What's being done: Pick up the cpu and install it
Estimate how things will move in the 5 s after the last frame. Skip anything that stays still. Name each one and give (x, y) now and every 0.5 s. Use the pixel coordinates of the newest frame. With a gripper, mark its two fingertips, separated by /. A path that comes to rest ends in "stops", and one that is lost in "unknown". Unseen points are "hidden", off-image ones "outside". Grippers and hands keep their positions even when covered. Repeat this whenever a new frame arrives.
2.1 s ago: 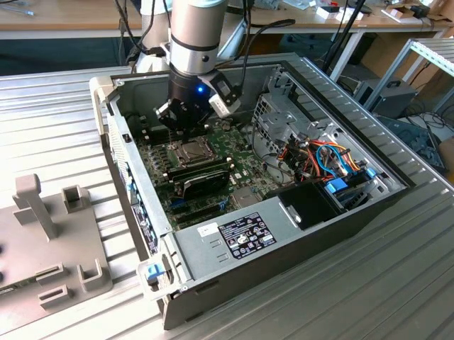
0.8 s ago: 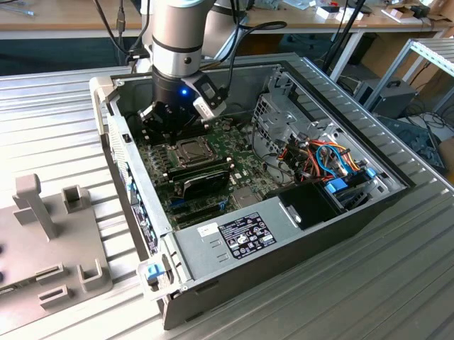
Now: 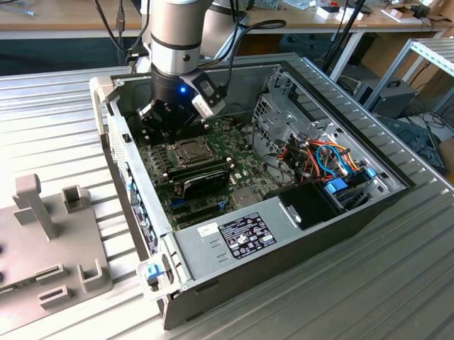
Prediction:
gripper: (172, 140)/(171, 140) (172, 139)/(171, 139) (172, 136)/(172, 136) (170, 136)/(170, 136) (169, 134)/(168, 134) (167, 132)/(167, 132) (167, 131)/(166, 131) (166, 129)/(166, 129) (166, 128)/(166, 128) stops

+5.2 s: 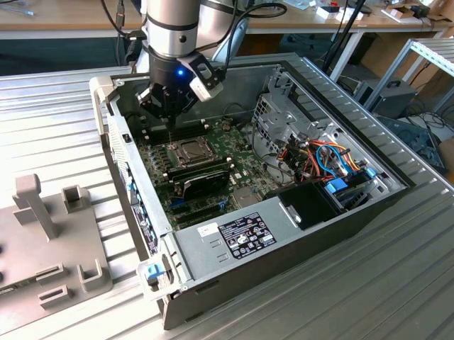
gripper: (171, 127)/(171, 127) (171, 127)/(171, 127) (171, 128)/(171, 128) (170, 130)/(170, 130) (167, 131)/(167, 131) (165, 130)/(165, 130) (164, 128)/(163, 128) (162, 125)/(162, 125) (162, 126)/(162, 126) (164, 126)/(164, 126) (168, 125)/(167, 125)

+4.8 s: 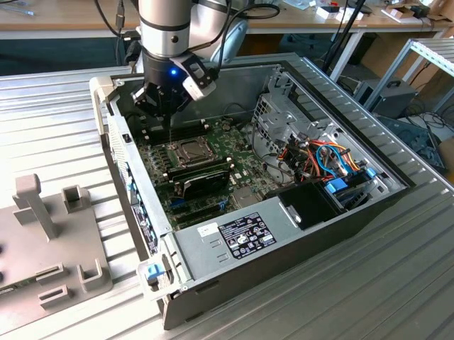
metal CPU socket lever: (170, 132) (176, 132) (180, 132) stops
gripper: (167, 125)/(166, 125) (170, 125)/(170, 125) (176, 124)/(175, 124) (182, 123)/(181, 123) (183, 125)/(183, 125) stops

